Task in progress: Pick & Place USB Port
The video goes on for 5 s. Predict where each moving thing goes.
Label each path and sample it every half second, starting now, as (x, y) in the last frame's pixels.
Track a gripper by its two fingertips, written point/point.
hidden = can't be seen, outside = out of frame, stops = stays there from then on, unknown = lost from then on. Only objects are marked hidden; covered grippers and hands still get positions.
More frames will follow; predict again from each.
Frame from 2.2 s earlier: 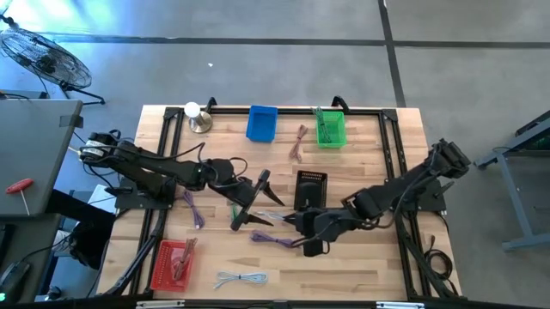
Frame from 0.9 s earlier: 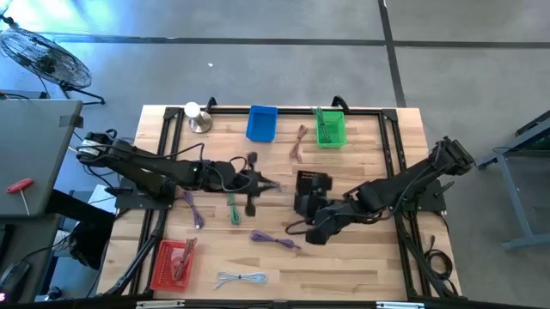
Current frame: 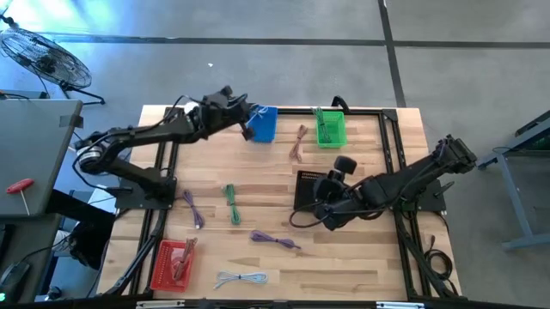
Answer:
light blue USB cable: (259, 112) (261, 112) (261, 115) (260, 121) (259, 123) stops
green USB cable: (232, 204) (232, 204) (232, 204) (232, 204) (232, 204) (232, 204) (232, 204) (232, 204) (232, 204) (232, 204) (243, 200)
robot's left gripper: (258, 104)/(258, 104) (263, 104)/(263, 104) (263, 109)/(263, 109) (261, 114)/(262, 116) (264, 116)/(267, 123) (262, 122)/(265, 135) (237, 161)/(235, 174) (226, 190)/(219, 201) (227, 195)/(218, 203) (237, 196)/(228, 202) (234, 196)/(233, 197)
robot's right gripper: (316, 182)/(319, 175) (316, 178)/(319, 171) (315, 179)/(318, 173) (314, 181)/(317, 174) (314, 182)/(317, 175) (315, 182)/(318, 175) (315, 185)/(317, 178) (309, 189)/(312, 182) (302, 193)/(305, 186) (302, 198)/(304, 191) (303, 202)/(305, 195)

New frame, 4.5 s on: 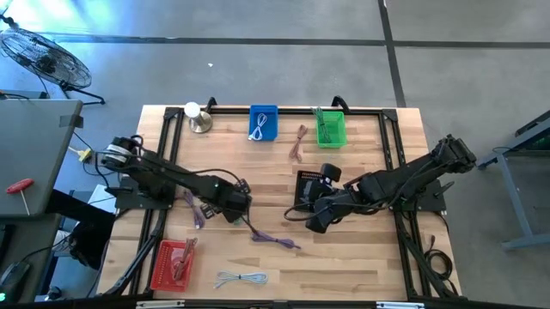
green USB cable: (232, 204) (243, 200) (253, 196) (254, 185) (251, 192) (261, 199) (263, 195) (274, 189) (299, 183) (318, 145) (323, 117)
robot's left gripper: (237, 196)/(228, 202) (234, 196)/(233, 197) (237, 185)/(237, 185) (256, 177)/(256, 178) (257, 190)/(257, 190) (267, 201)/(267, 202) (269, 196)/(269, 197) (272, 191)/(271, 193) (269, 172)/(269, 179) (260, 159)/(263, 171) (257, 160)/(259, 172)
robot's right gripper: (302, 198)/(304, 191) (303, 202)/(305, 195) (303, 203)/(305, 196) (295, 197)/(297, 189) (282, 208)/(284, 197) (269, 204)/(271, 186) (261, 204)/(262, 187) (262, 192)/(263, 191) (287, 190)/(288, 189) (327, 144)/(328, 143) (332, 111)/(333, 110)

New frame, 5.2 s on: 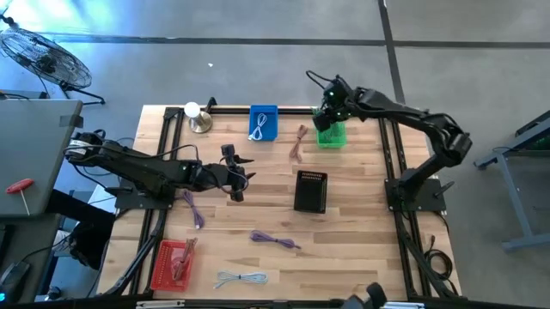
green USB cable: (321, 115) (323, 118) (325, 122) (326, 125) stops
robot's left gripper: (254, 160)/(256, 172) (252, 161)/(254, 173) (252, 161)/(254, 173) (212, 168)/(216, 179) (179, 190)/(187, 197) (188, 196)/(185, 206) (191, 200)/(189, 209) (191, 205)/(189, 213) (191, 204)/(190, 212) (194, 204)/(193, 212) (196, 206)/(196, 207)
robot's right gripper: (327, 115)/(327, 115) (326, 121)/(327, 121) (320, 122)/(327, 119) (305, 127)/(312, 120) (295, 152)/(300, 142) (292, 167)/(294, 156) (289, 165)/(292, 154) (289, 173)/(291, 161) (289, 175)/(291, 162) (289, 177)/(291, 165) (289, 184)/(290, 172)

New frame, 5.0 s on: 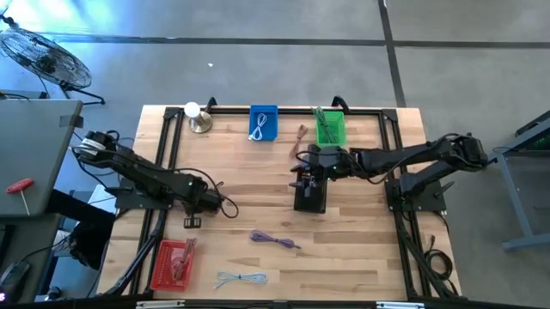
purple USB cable: hidden (248, 180) (273, 186) (281, 198) (284, 199) (291, 195) (305, 184) stops
robot's left gripper: (196, 206)/(196, 207) (241, 181)/(241, 182) (273, 189)/(273, 189) (285, 201)/(285, 202) (287, 197)/(287, 198) (287, 196)/(286, 201) (286, 194)/(285, 199) (284, 196)/(284, 201) stops
robot's right gripper: (289, 184)/(290, 172) (288, 191)/(288, 177) (283, 201)/(280, 185) (284, 207)/(281, 191) (282, 197)/(282, 195) (287, 194)/(287, 193) (302, 177)/(302, 176) (302, 178)/(303, 177) (304, 185)/(304, 184) (307, 186)/(309, 183) (310, 190)/(314, 184)

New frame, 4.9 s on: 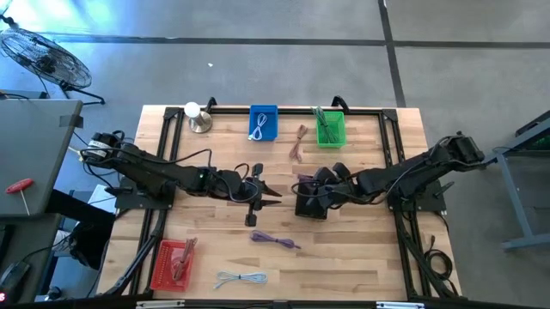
purple USB cable: (274, 239) (274, 239) (274, 239) (274, 239) (274, 239) (274, 239) (274, 239) (280, 225) (286, 211) (291, 197) (305, 204)
robot's left gripper: (282, 197)/(282, 202) (281, 199)/(280, 204) (255, 217)/(254, 221) (254, 226)/(253, 230) (265, 230)/(262, 241) (269, 230)/(265, 243) (269, 230)/(265, 242) (268, 233)/(268, 234) (272, 213)/(272, 214) (278, 193)/(278, 194) (293, 210)/(293, 210)
robot's right gripper: (310, 189)/(313, 185) (309, 191)/(314, 183) (305, 192)/(308, 183) (303, 201)/(306, 192) (302, 211)/(304, 202) (304, 223)/(305, 213) (306, 230)/(307, 220) (306, 230)/(307, 219) (305, 229)/(306, 218) (299, 218)/(300, 207) (298, 220)/(299, 207)

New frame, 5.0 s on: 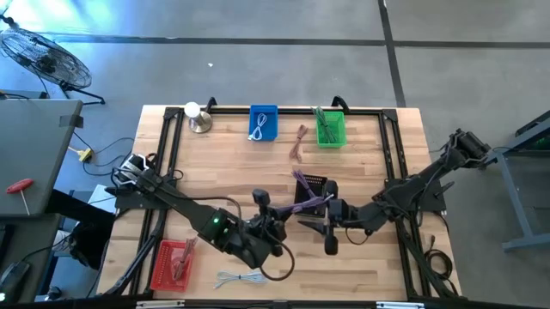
purple USB cable: (305, 204) (304, 213) (310, 201) (317, 188) (318, 181) (312, 180) (309, 181) (308, 182) (309, 184) stops
robot's left gripper: (293, 210)/(293, 210) (299, 222)/(299, 222) (299, 223)/(299, 228) (291, 219)/(291, 239) (261, 201)/(263, 217) (249, 201)/(250, 218) (247, 201)/(248, 217) (247, 200)/(248, 217) (247, 202)/(247, 219) (246, 203)/(247, 220) (237, 195)/(236, 211)
robot's right gripper: (298, 220)/(299, 207) (298, 224)/(299, 212) (298, 220)/(298, 219) (309, 195)/(309, 194) (325, 182)/(325, 182) (314, 195)/(315, 194) (311, 200)/(312, 198) stops

